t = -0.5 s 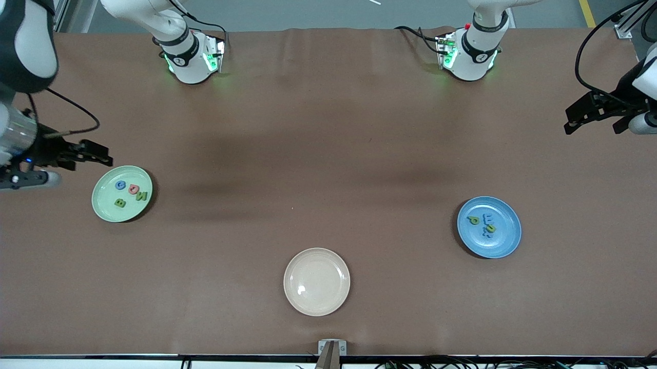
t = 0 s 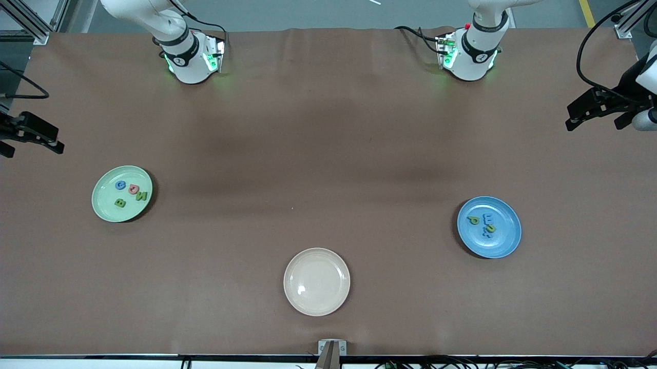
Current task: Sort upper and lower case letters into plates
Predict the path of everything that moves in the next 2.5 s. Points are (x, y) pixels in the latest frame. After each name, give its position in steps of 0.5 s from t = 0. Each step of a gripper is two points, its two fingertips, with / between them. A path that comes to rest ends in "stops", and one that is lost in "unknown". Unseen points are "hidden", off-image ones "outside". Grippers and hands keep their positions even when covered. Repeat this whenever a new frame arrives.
robot's right gripper: (16, 154)/(61, 150) (16, 155)/(62, 152) (24, 159)/(69, 155) stops

